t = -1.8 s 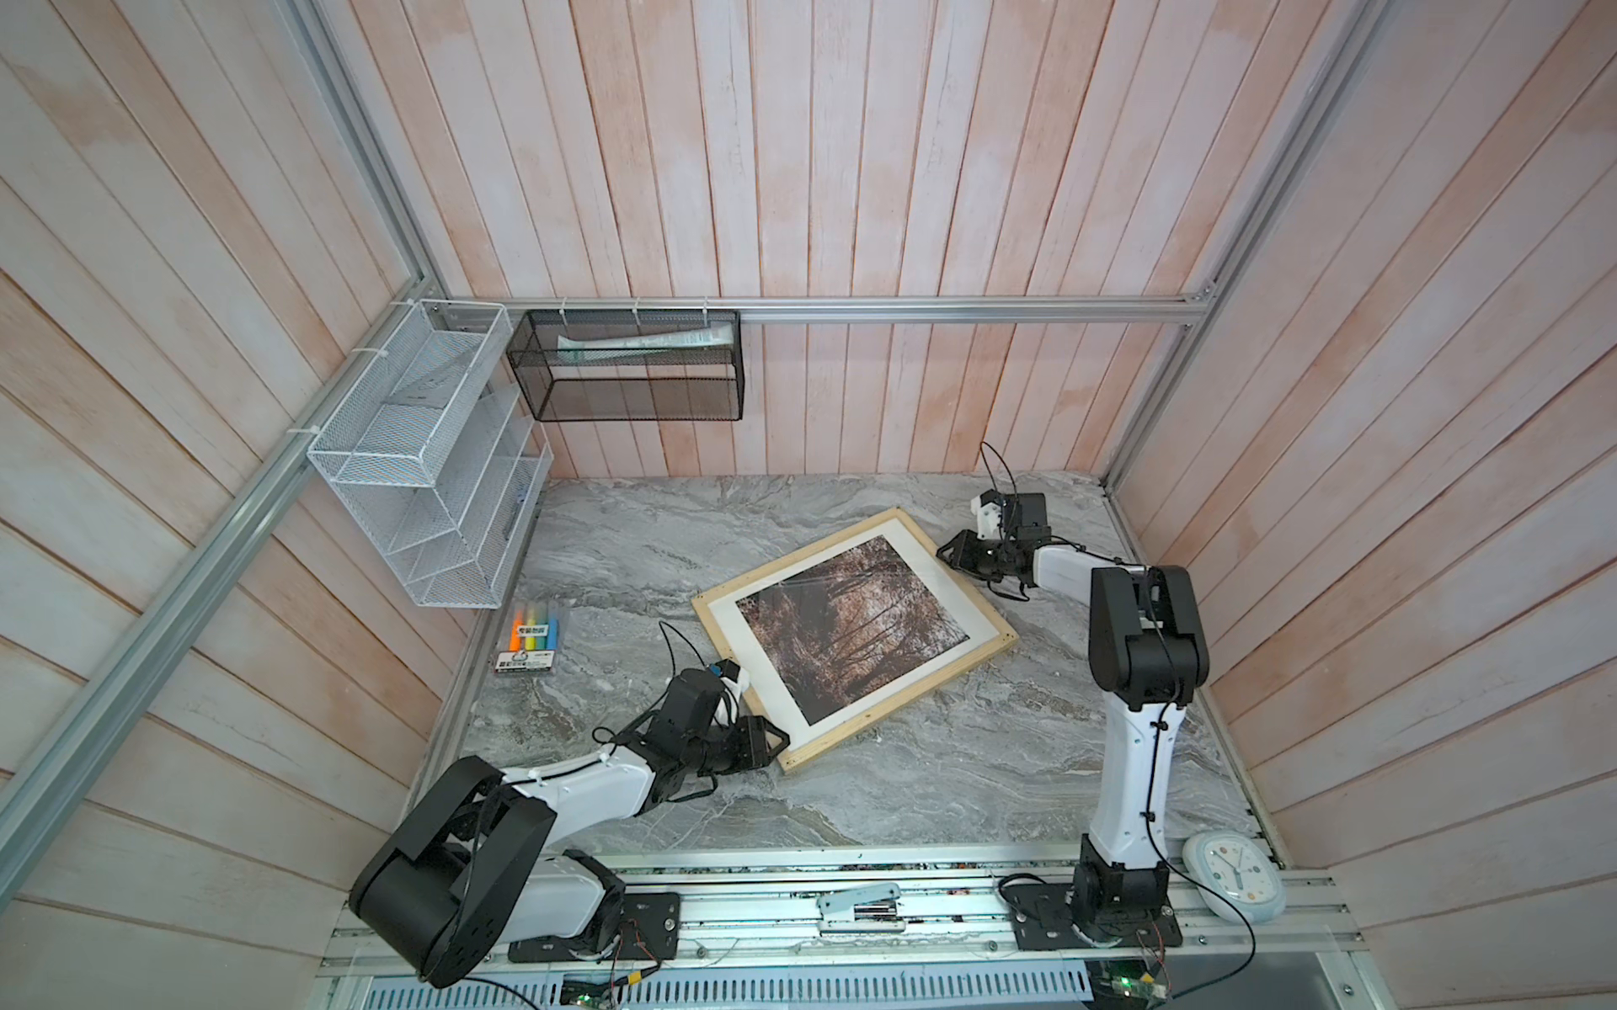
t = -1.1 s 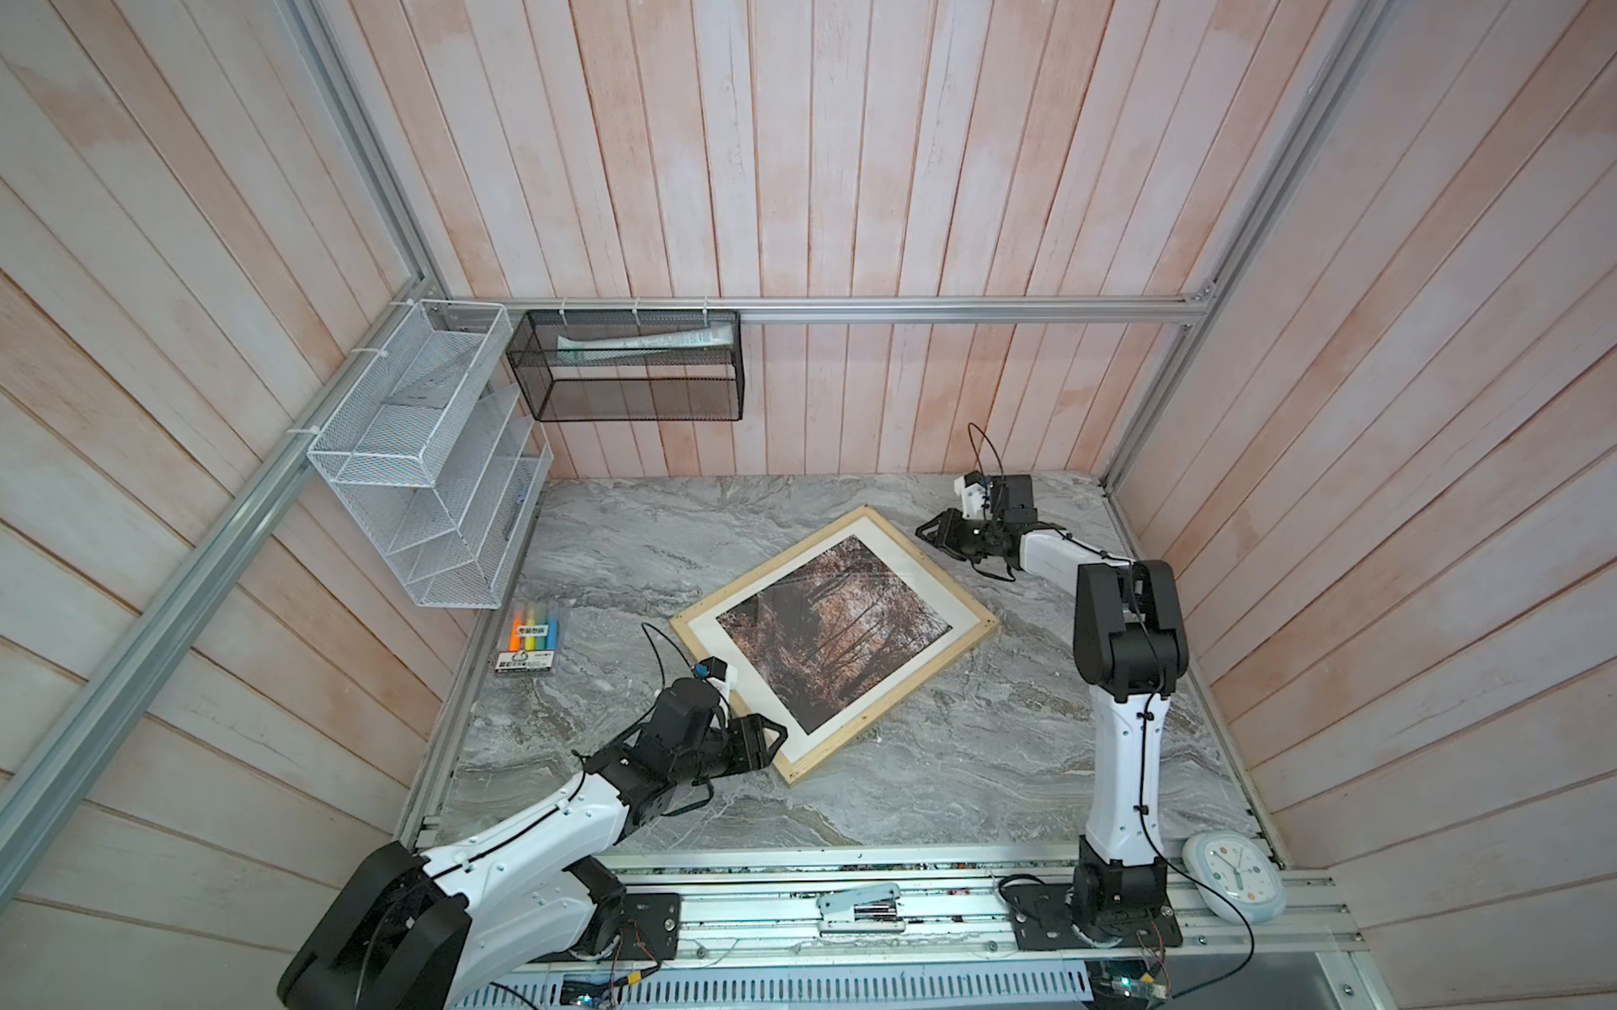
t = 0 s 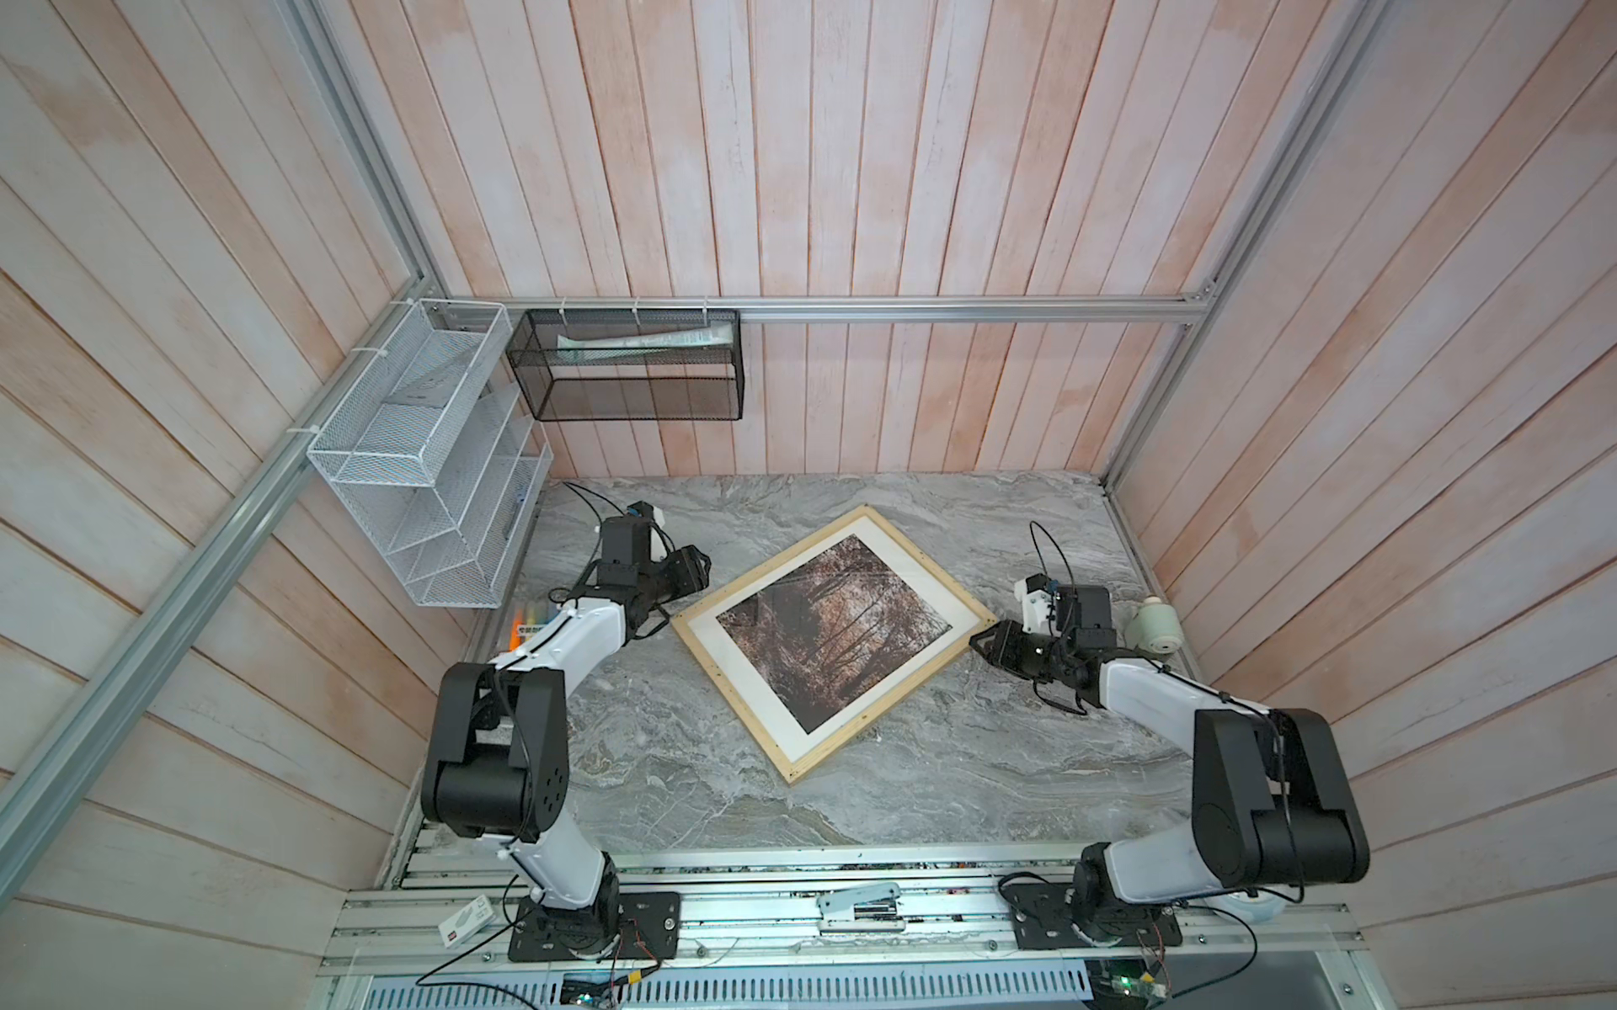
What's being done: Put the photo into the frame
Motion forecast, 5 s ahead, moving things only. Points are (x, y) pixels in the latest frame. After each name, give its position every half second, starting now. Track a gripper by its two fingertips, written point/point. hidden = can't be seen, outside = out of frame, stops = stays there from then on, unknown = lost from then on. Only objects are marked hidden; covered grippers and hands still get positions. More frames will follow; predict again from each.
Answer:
wooden picture frame with forest photo: (834, 624) (834, 624) (834, 624) (841, 621) (850, 618) (857, 618) (857, 629) (857, 629) (857, 624) (865, 608) (867, 603)
robot's left gripper: (678, 573)/(709, 562) (680, 590)/(709, 579) (687, 595)/(714, 585) (690, 600)/(716, 590) (700, 617)/(724, 607) (728, 668)/(753, 658) (740, 709)/(762, 699) (740, 708)/(753, 701) (748, 689)/(755, 685) (767, 657)/(772, 654) (766, 649)/(772, 647)
robot's right gripper: (973, 641)/(985, 647) (960, 675)/(971, 681) (955, 670)/(967, 677) (950, 658)/(960, 664) (956, 633)/(966, 640) (954, 621)/(964, 627) (950, 624)/(958, 630) (950, 629)/(958, 635) (952, 618)/(957, 623) (957, 595)/(962, 600) (956, 592)/(962, 597)

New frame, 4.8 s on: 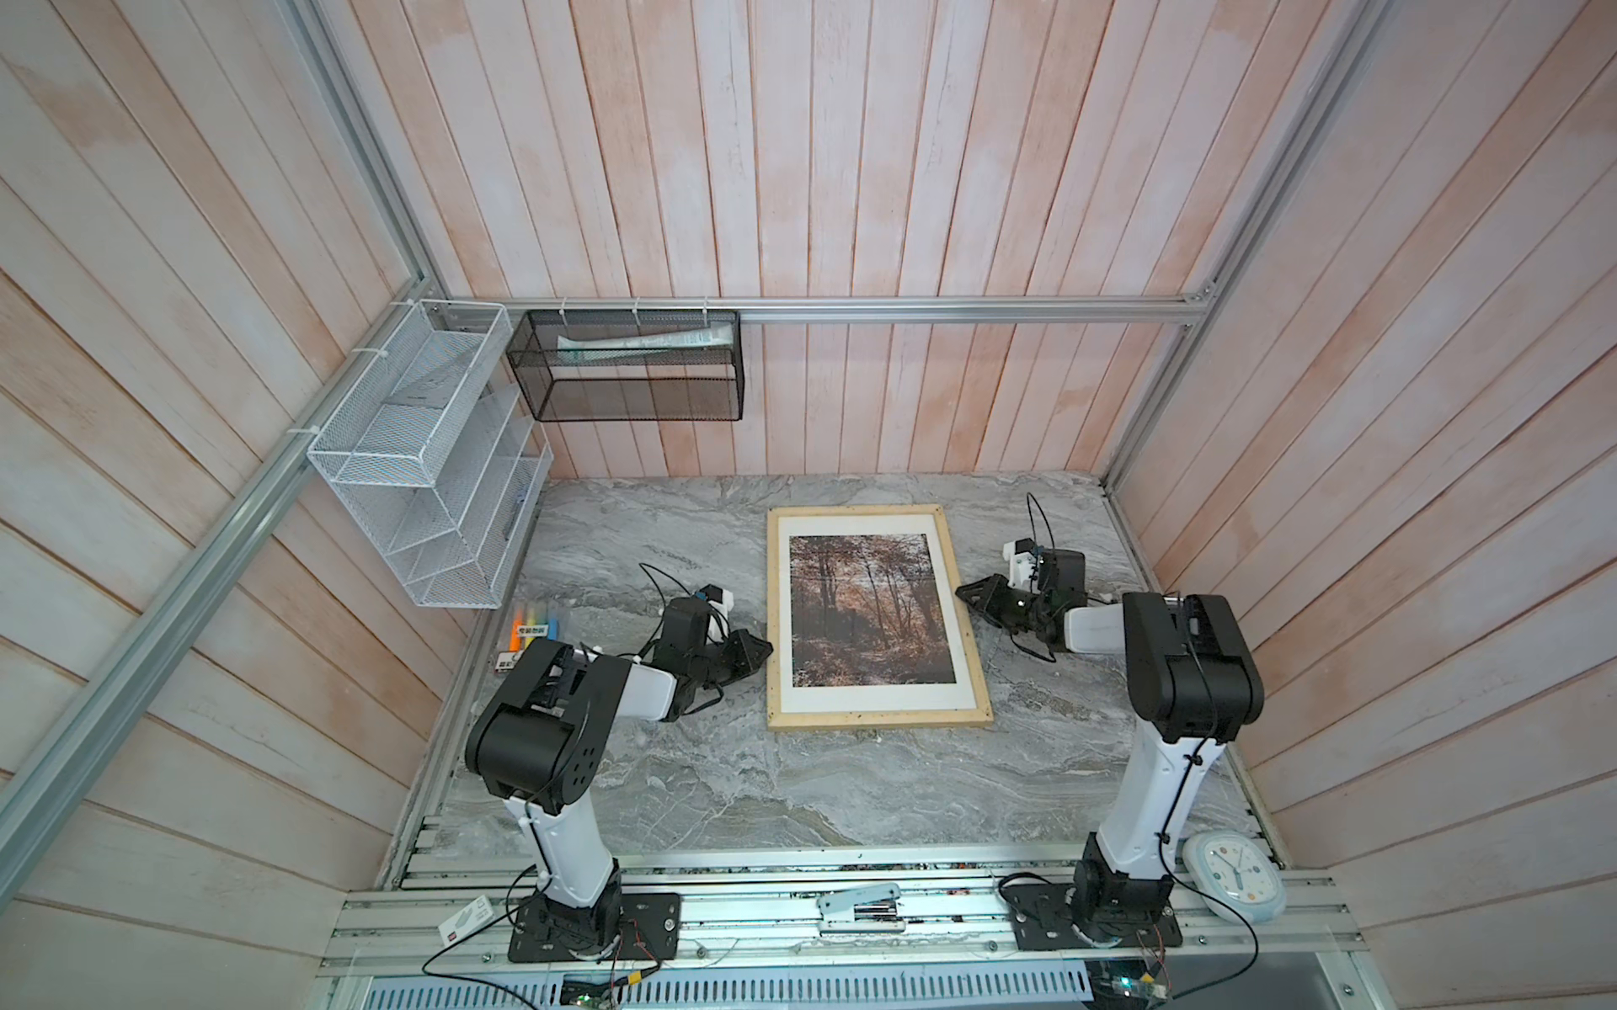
robot's left gripper: (768, 652)/(773, 650) (761, 648)/(768, 645) (736, 643)/(746, 639) (713, 614)/(736, 607) (664, 581)/(723, 569) (580, 573)/(645, 551) (544, 640)/(606, 613) (570, 626)/(632, 612) (596, 611)/(656, 608) stops
robot's right gripper: (956, 592)/(961, 596) (958, 595)/(964, 600) (976, 586)/(983, 592) (996, 568)/(1009, 574) (1027, 565)/(1082, 583) (1074, 560)/(1139, 584) (1055, 566)/(1118, 587) (1045, 572)/(1106, 590) (1024, 596)/(1084, 604) (1022, 620)/(1083, 623) (1031, 618)/(1091, 623)

